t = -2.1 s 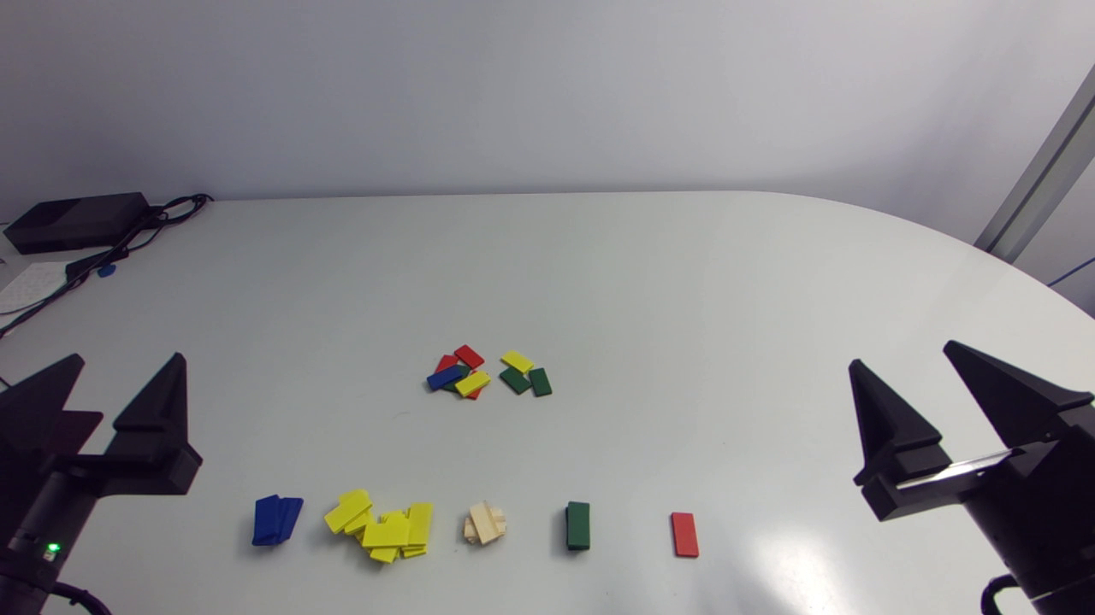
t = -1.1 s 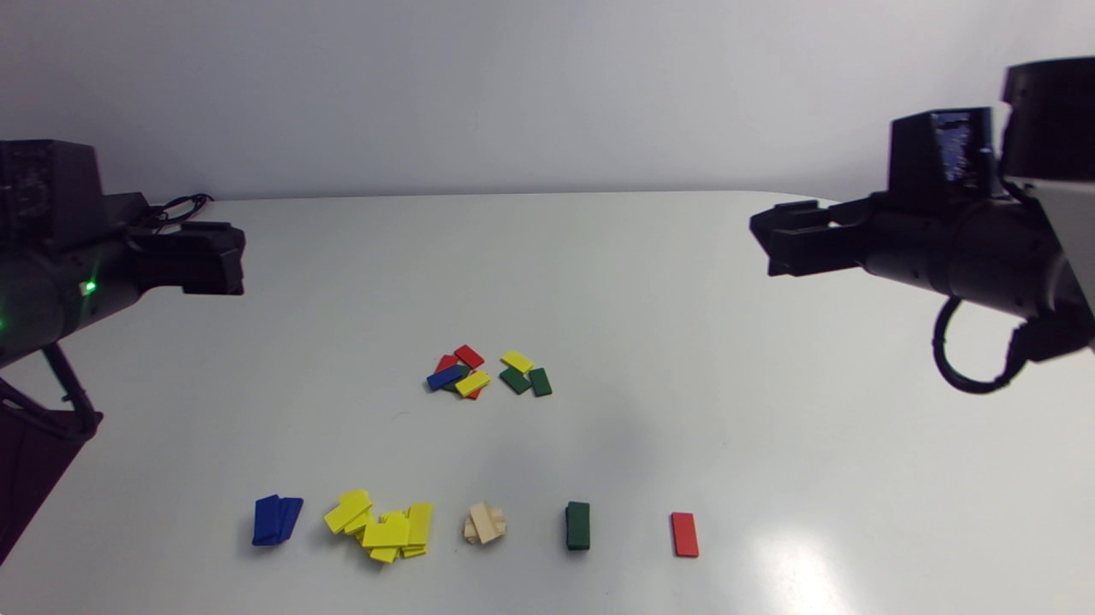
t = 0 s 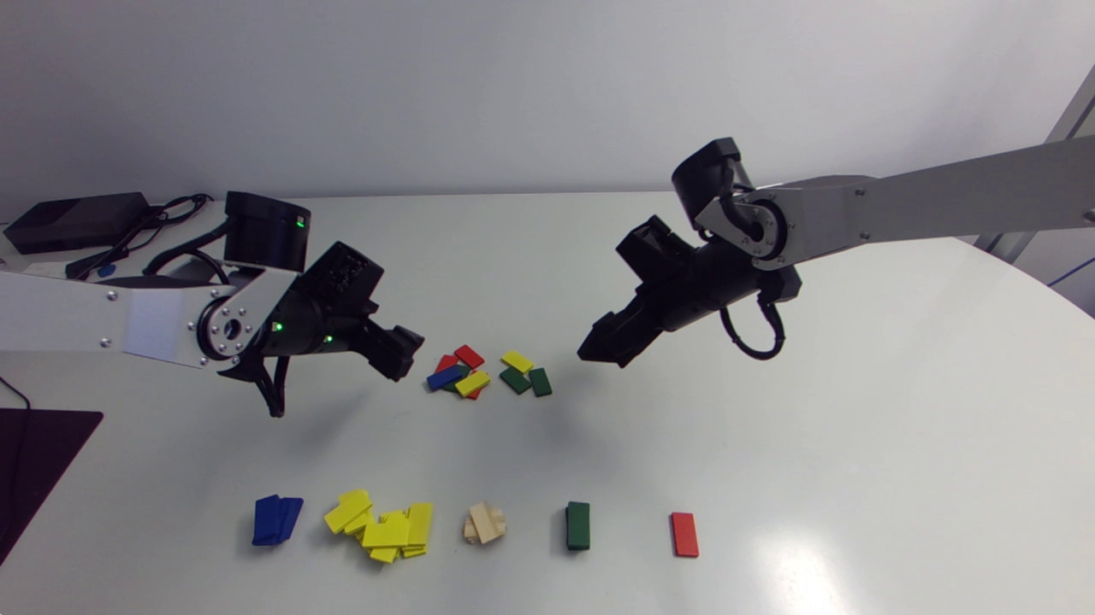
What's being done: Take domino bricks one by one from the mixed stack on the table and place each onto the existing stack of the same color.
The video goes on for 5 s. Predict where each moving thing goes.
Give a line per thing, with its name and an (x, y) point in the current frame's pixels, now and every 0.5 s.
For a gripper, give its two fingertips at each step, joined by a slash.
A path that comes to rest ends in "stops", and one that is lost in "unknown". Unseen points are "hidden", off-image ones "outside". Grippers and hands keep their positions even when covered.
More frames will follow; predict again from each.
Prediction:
green domino brick: (541, 381) (541, 381) (541, 381) (540, 381) (538, 381) (537, 382) (537, 385) (539, 403) (542, 413) (538, 415) (530, 419)
robot's left gripper: (377, 313)/(424, 350) (402, 339)/(434, 388) (409, 350)/(438, 400) (412, 350)/(439, 401) (421, 353)/(448, 405) (421, 356)/(447, 408) (420, 363)/(446, 415) stops
robot's right gripper: (577, 363)/(616, 331) (567, 426)/(585, 376) (548, 409)/(558, 357) (539, 417)/(544, 367) (533, 409)/(536, 360) (536, 413)/(539, 367) (542, 422)/(543, 376) (546, 461)/(542, 409) (558, 453)/(555, 408) (559, 444)/(556, 416) (552, 456)/(550, 429)

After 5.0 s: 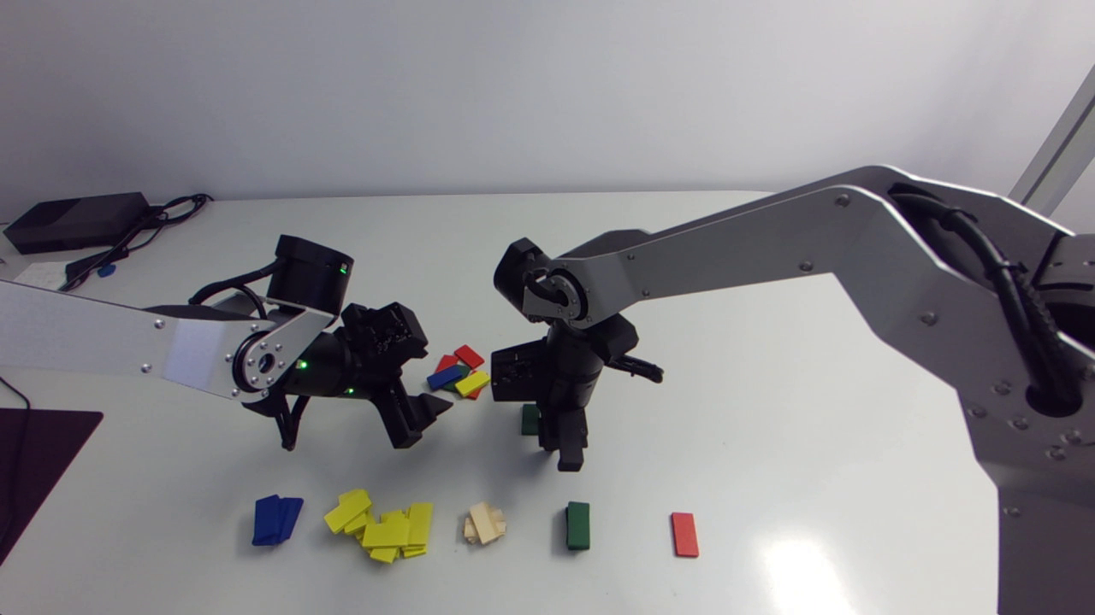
robot's right gripper: (552, 456)/(550, 429) (541, 445)/(543, 392) (528, 451)/(532, 396) (528, 451)/(533, 397) (528, 449)/(534, 398) (530, 450)/(535, 400) (532, 449)/(537, 397) (534, 449)/(539, 398) (537, 448)/(541, 398) (535, 449)/(539, 398) (529, 444)/(531, 412)

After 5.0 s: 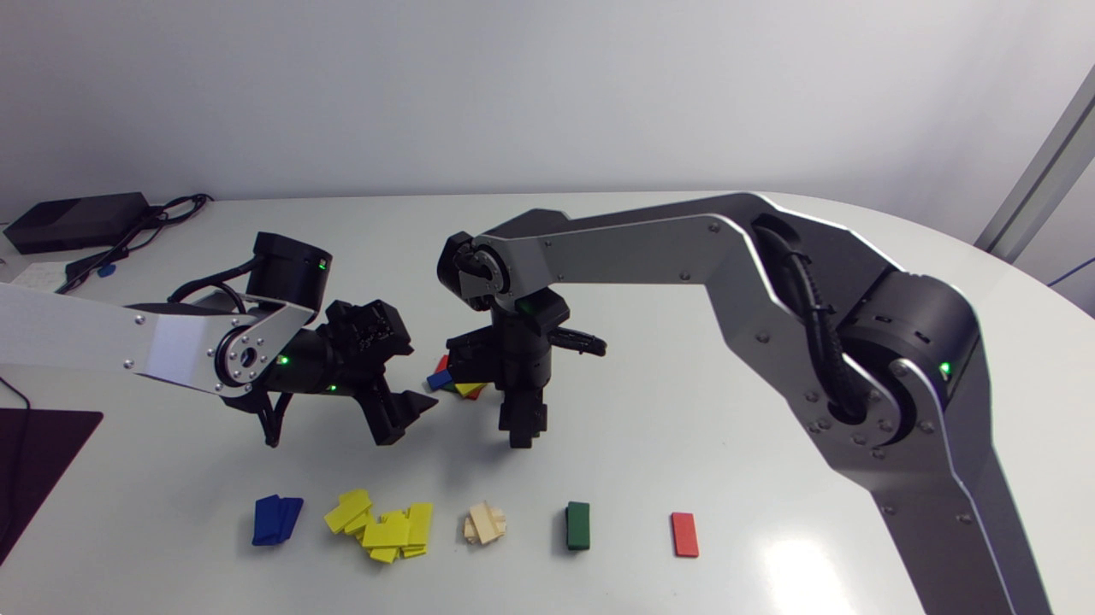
robot's left gripper: (412, 356)/(436, 413) (409, 355)/(433, 412) (410, 356)/(433, 415) (412, 373)/(434, 433) (414, 374)/(436, 434) (414, 374)/(436, 434) (414, 374)/(436, 434) (414, 374)/(436, 434) (418, 375)/(439, 436) (418, 375)/(439, 436) (408, 355)/(434, 418)
robot's right gripper: (529, 444)/(531, 412) (532, 443)/(533, 413) (560, 442)/(562, 407) (565, 512)/(568, 471) (576, 536)/(581, 494) (573, 538)/(578, 496) (573, 546)/(578, 504) (570, 549)/(575, 507) (576, 555)/(581, 512) (575, 567)/(582, 501) (568, 533)/(585, 447)

